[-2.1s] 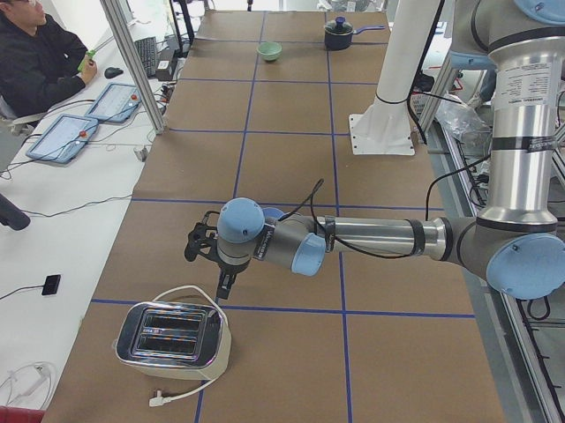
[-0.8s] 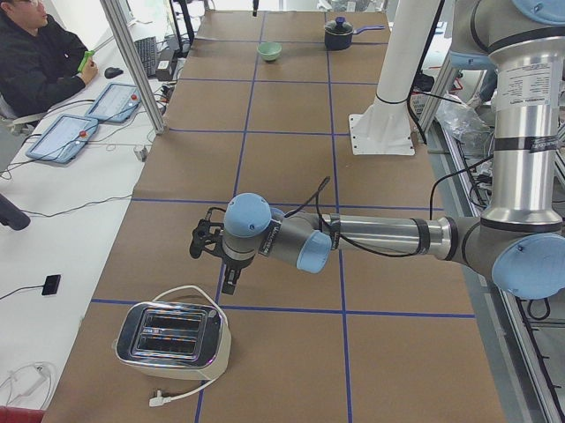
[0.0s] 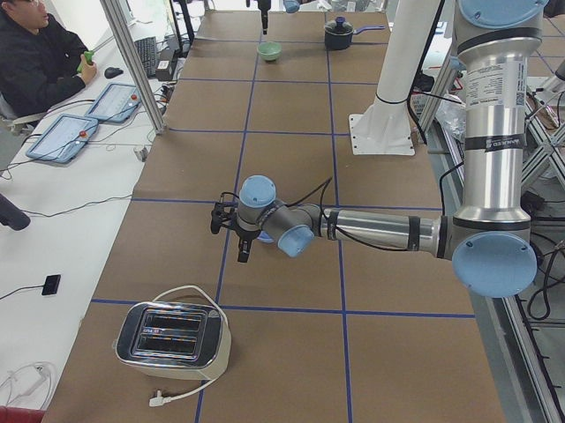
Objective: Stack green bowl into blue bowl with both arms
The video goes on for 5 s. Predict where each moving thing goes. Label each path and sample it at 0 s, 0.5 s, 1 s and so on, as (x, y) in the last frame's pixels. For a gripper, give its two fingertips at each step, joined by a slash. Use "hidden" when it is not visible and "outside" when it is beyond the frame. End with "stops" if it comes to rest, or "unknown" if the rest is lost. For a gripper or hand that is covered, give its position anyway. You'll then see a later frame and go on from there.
green bowl: (269, 51) (269, 51) (269, 51) (269, 51) (269, 51) (269, 51) (269, 51) (268, 52) (267, 53) (264, 53) (256, 50)
blue bowl: (267, 226) (267, 226) (267, 226) (267, 226) (267, 226) (267, 226) (267, 225) (266, 223) (265, 221) (262, 208) (258, 179)
robot's left gripper: (241, 258)/(245, 233) (249, 252)/(252, 228) (259, 245)/(262, 223) (260, 246)/(263, 224) (260, 246)/(263, 224) (260, 243)/(263, 225) (262, 237)/(264, 224) (263, 236)/(264, 225) (263, 233)/(264, 229) (264, 232)/(264, 231) (262, 217)/(262, 216)
robot's right gripper: (264, 35)/(263, 27) (269, 41)/(268, 33) (270, 43)/(268, 35) (270, 47)/(268, 39) (268, 51)/(266, 43) (268, 51)/(266, 44) (267, 51)/(266, 46) (267, 50)/(266, 46) (266, 49)/(266, 49) (266, 49)/(266, 48) (260, 47)/(260, 47)

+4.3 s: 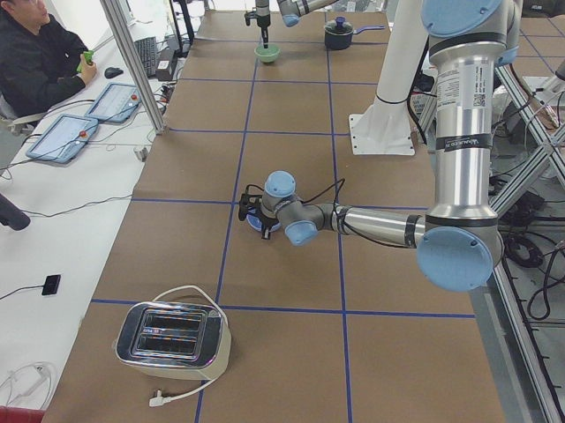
green bowl: (267, 54) (259, 51) (251, 49) (245, 49) (245, 58) (245, 68) (245, 77) (251, 89) (263, 108) (267, 114) (270, 120)
blue bowl: (264, 219) (260, 190) (255, 161) (253, 137) (259, 133) (265, 129) (270, 126) stops
robot's left gripper: (263, 232)/(264, 231) (264, 226)/(265, 225) (252, 189)/(252, 188) (257, 146)/(257, 145) (270, 134)/(270, 133) (271, 137)/(271, 136) (271, 137)/(271, 132) (258, 151)/(260, 133) (235, 200)/(243, 179) (219, 242)/(230, 216) (214, 264)/(225, 235)
robot's right gripper: (266, 49)/(266, 48) (263, 48)/(263, 48) (254, 43)/(254, 43) (248, 44)/(248, 43) (247, 61)/(248, 60) (249, 69)/(249, 69) (248, 71)/(249, 71) (255, 86)/(255, 85) (267, 105)/(267, 105) (275, 114)/(275, 114) (272, 113)/(272, 113)

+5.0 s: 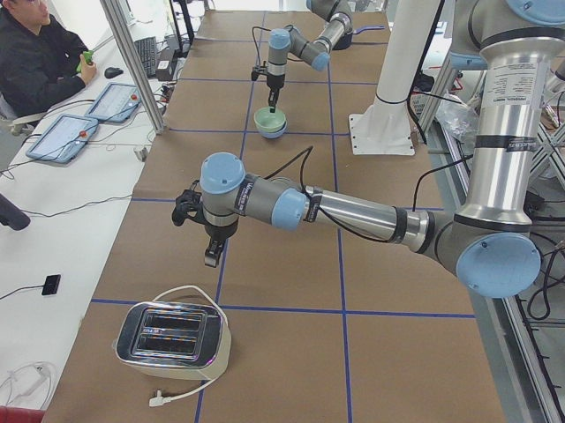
robot's left gripper: (214, 264)/(225, 235) (210, 268)/(221, 239) (209, 269)/(221, 240) (209, 269)/(221, 240) (210, 270)/(221, 241) (210, 271)/(221, 241) (210, 271)/(221, 241) (210, 272)/(221, 242) (208, 281)/(221, 251) stops
robot's right gripper: (272, 113)/(272, 113) (272, 113)/(272, 113) (272, 113)/(273, 113) (273, 113)/(273, 113) (273, 114)/(274, 113) (273, 115)/(273, 114) (271, 118)/(273, 111) (248, 89)/(252, 82) (230, 46)/(232, 39) (231, 17)/(232, 10) (239, 9)/(240, 2)

